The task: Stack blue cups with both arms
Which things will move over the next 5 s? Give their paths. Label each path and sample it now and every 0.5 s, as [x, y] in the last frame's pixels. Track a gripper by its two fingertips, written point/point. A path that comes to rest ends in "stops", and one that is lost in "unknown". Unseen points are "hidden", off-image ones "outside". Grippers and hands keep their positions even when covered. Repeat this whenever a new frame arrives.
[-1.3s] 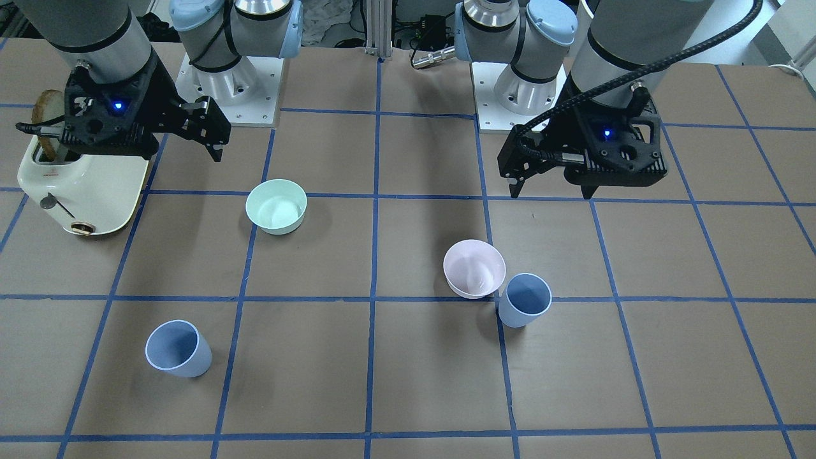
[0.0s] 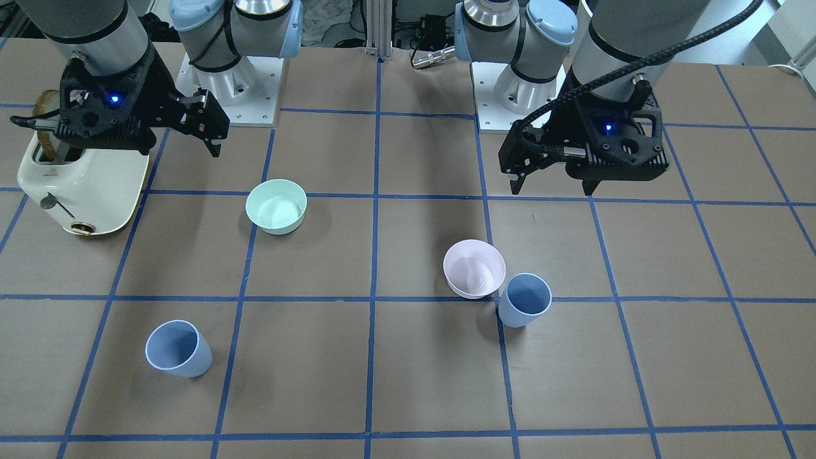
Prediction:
blue cup: [524, 300] [524, 300] [524, 300] [524, 300] [524, 300] [521, 308] [518, 316] [513, 323] [445, 304] [398, 290] [384, 286]
blue cup: [179, 349] [179, 349] [179, 349] [179, 349] [179, 349] [179, 349] [179, 349] [179, 349] [179, 349] [180, 344] [184, 328]
robot's left gripper: [581, 191]/[516, 190] [582, 192]/[516, 192] [573, 217]/[510, 217] [543, 269]/[489, 268] [525, 277]/[480, 277] [517, 282]/[489, 282] [510, 289]/[507, 289] [502, 304]/[499, 304] [428, 291]/[425, 291] [366, 270]/[364, 271] [351, 266]/[348, 267]
robot's right gripper: [216, 154]/[152, 152] [216, 155]/[151, 153] [215, 157]/[150, 155] [211, 165]/[147, 163] [174, 256]/[111, 253] [154, 335]/[91, 337] [157, 357]/[97, 359] [171, 351]/[115, 353] [178, 346]/[129, 348] [162, 344]/[155, 344] [156, 344]/[153, 344]

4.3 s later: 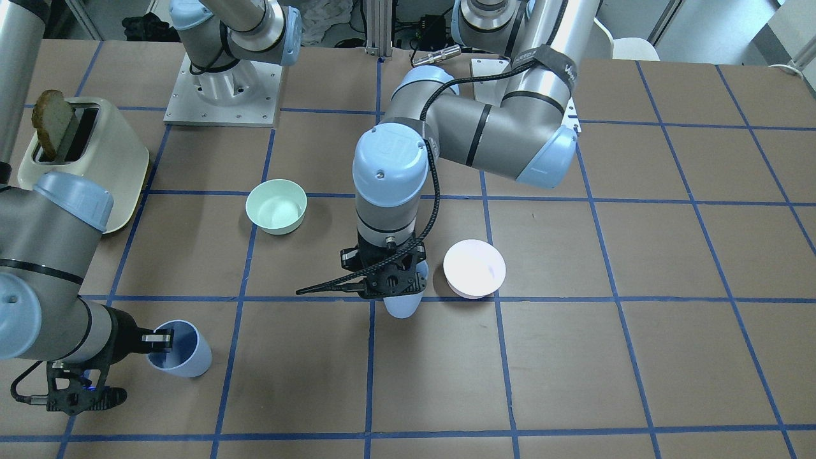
blue cup: [403, 292] [389, 288] [375, 284] [363, 280] stops
blue cup: [179, 349] [182, 334] [186, 318] [202, 298] [263, 263] [312, 239] [329, 244] [347, 249] [361, 255] [362, 261] [363, 268]
robot's left gripper: [384, 277]/[382, 277] [352, 265]/[349, 266] [362, 268]/[341, 269] [408, 258]/[353, 262] [472, 190]/[412, 187] [538, 157]/[478, 159] [565, 186]/[503, 190] stops
robot's right gripper: [169, 346]/[146, 346] [158, 343]/[155, 343] [157, 339]/[154, 340] [176, 289]/[173, 289] [236, 243]/[233, 243] [295, 237]/[292, 237] [332, 255]/[329, 255] [339, 256]/[336, 256] [338, 252]/[335, 252] [350, 259]/[323, 260] [319, 264]/[259, 261]

